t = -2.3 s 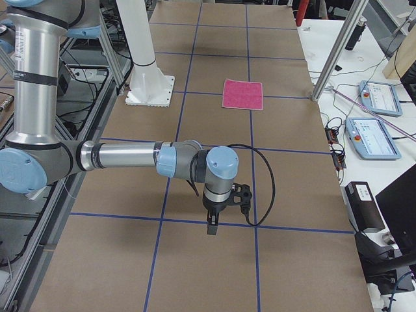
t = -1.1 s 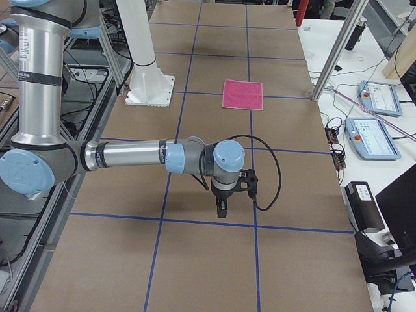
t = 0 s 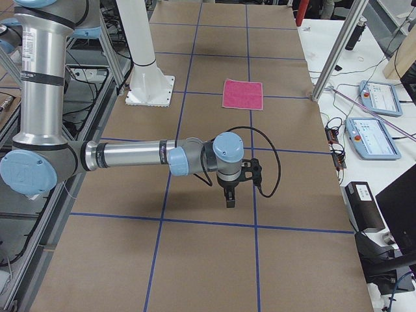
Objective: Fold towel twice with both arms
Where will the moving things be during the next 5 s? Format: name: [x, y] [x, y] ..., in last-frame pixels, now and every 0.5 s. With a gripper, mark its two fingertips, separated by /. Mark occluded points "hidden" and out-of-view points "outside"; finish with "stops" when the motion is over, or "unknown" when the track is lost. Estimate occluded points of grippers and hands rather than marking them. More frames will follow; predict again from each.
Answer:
robot's left gripper: [242, 0]/[239, 3] [245, 11]/[243, 14] [247, 22]/[247, 24] [246, 34]/[248, 37] [241, 49]/[246, 52] [235, 59]/[242, 61] [229, 73]/[237, 75] [229, 78]/[235, 80] [229, 79]/[234, 81] stops
robot's right gripper: [228, 180]/[230, 202] [238, 159]/[237, 179] [244, 137]/[241, 155] [245, 116]/[241, 132] [244, 102]/[236, 115] [242, 96]/[231, 108] [239, 95]/[228, 105] stops

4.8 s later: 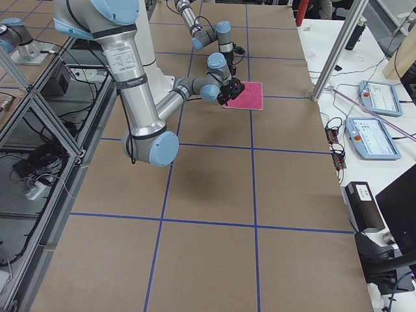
robot's right gripper: [238, 94]/[227, 105] [238, 93]/[227, 104] [238, 94]/[227, 105] [235, 95]/[224, 106] [226, 97]/[216, 108] [222, 101]/[213, 111] [222, 103]/[213, 112] [221, 104]/[215, 110] [221, 103]/[214, 110] [223, 101]/[215, 107] [225, 100]/[217, 106]

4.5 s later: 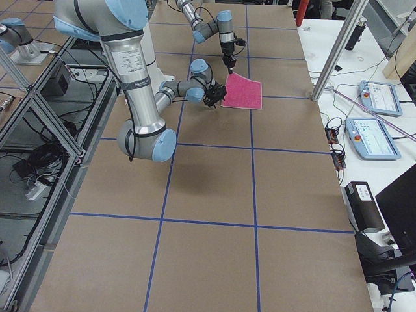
pink and grey towel: [242, 93] [242, 93] [242, 93] [242, 93] [242, 93] [242, 92] [240, 91] [237, 90] [234, 90] stops
robot's left gripper: [230, 74]/[230, 74] [230, 74]/[230, 74] [230, 74]/[230, 74] [230, 74]/[230, 74] [230, 74]/[230, 74] [230, 74]/[230, 74] [230, 73]/[230, 73] [226, 71]/[226, 71] [222, 68]/[223, 68] [223, 68]/[223, 68] [225, 70]/[225, 70]
robot's right gripper: [223, 100]/[215, 107] [225, 100]/[217, 106] [226, 101]/[218, 107] [226, 102]/[219, 107] [226, 102]/[219, 106] [223, 103]/[222, 103] [223, 99]/[223, 99] [222, 96]/[222, 96] [218, 91]/[218, 91] [217, 92]/[217, 92] [222, 94]/[222, 94]

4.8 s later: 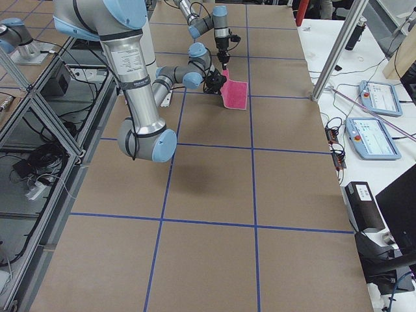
robot's left gripper: [224, 70]/[224, 70] [227, 71]/[227, 71] [231, 71]/[231, 71] [236, 72]/[236, 72] [237, 72]/[237, 72] [239, 74]/[240, 74] [241, 76]/[241, 76] stops
robot's right gripper: [220, 94]/[220, 94] [225, 93]/[225, 93] [228, 93]/[228, 93] [231, 94]/[231, 94] [234, 95]/[234, 95] [235, 97]/[235, 97] [235, 97]/[235, 97] [236, 97]/[236, 97] [238, 96]/[238, 96] [240, 96]/[240, 96] [242, 96]/[241, 97]

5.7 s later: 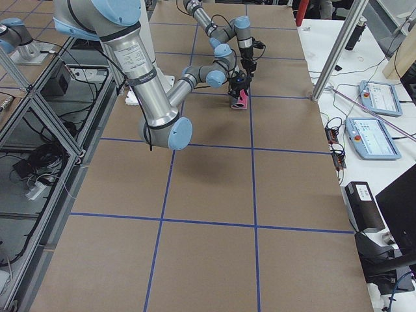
robot's left gripper: [248, 75]/[252, 77] [248, 75]/[251, 77] [243, 75]/[248, 77] [243, 76]/[248, 79] [243, 78]/[248, 80] [246, 80]/[251, 82] [252, 80]/[258, 82] [256, 78]/[262, 80] [257, 74]/[263, 76] [254, 67]/[261, 69] [252, 62]/[258, 64]

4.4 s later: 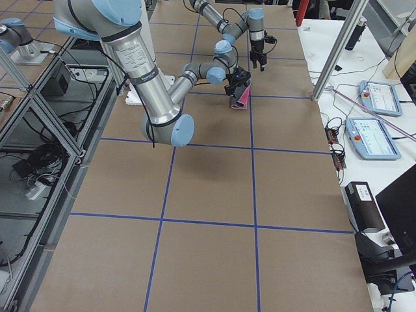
robot's left gripper: [255, 69]/[261, 71] [252, 62]/[259, 65] [252, 61]/[258, 64] [251, 61]/[258, 64] [251, 61]/[258, 64] [251, 61]/[257, 64] [251, 61]/[257, 64] [251, 61]/[257, 64] [250, 62]/[256, 65] [245, 68]/[250, 71] [240, 71]/[244, 74]
robot's right gripper: [245, 87]/[235, 97] [248, 90]/[237, 99] [248, 94]/[237, 103] [246, 95]/[236, 104] [249, 95]/[238, 104] [251, 96]/[240, 105] [254, 95]/[244, 104] [268, 96]/[258, 106] [269, 93]/[258, 104] [260, 93]/[251, 104] [252, 95]/[246, 107]

